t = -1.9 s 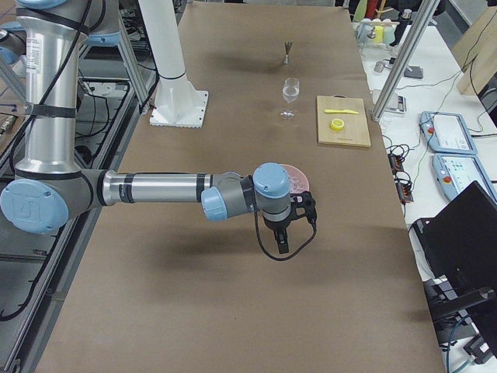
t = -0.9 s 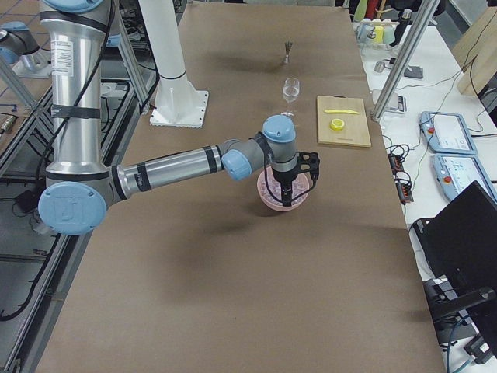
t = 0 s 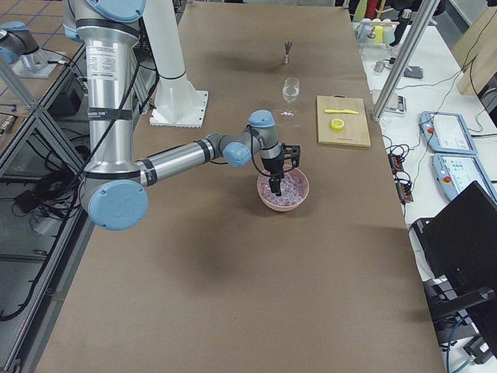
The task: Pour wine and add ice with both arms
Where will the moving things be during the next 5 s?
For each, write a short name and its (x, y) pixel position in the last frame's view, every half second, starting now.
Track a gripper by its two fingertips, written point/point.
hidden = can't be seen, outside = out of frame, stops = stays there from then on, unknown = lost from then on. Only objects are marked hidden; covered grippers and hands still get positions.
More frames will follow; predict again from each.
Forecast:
clear ice cube: (279, 194) (285, 179) (290, 164) (296, 149) (295, 122) (293, 94) (292, 82) (292, 80) (291, 78) (291, 77) (291, 82)
robot's right gripper: (282, 180)/(280, 196) (281, 184)/(280, 195) (282, 183)/(282, 187) (293, 148)/(293, 152) (298, 113)/(298, 117) (293, 89)/(293, 93) (291, 79)/(290, 82) stops

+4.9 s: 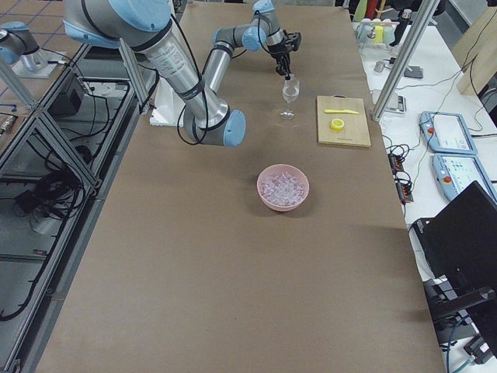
clear ice cube: (291, 78) (291, 94) (290, 95) hidden hidden hidden hidden (290, 95) stops
robot's right gripper: (289, 78)/(288, 81) (290, 73)/(287, 83) (291, 69)/(288, 82) (295, 79)/(294, 93) (299, 113)/(303, 129) (292, 167)/(299, 185) (276, 210)/(282, 231) (265, 246)/(272, 273) (257, 258)/(261, 286) stops

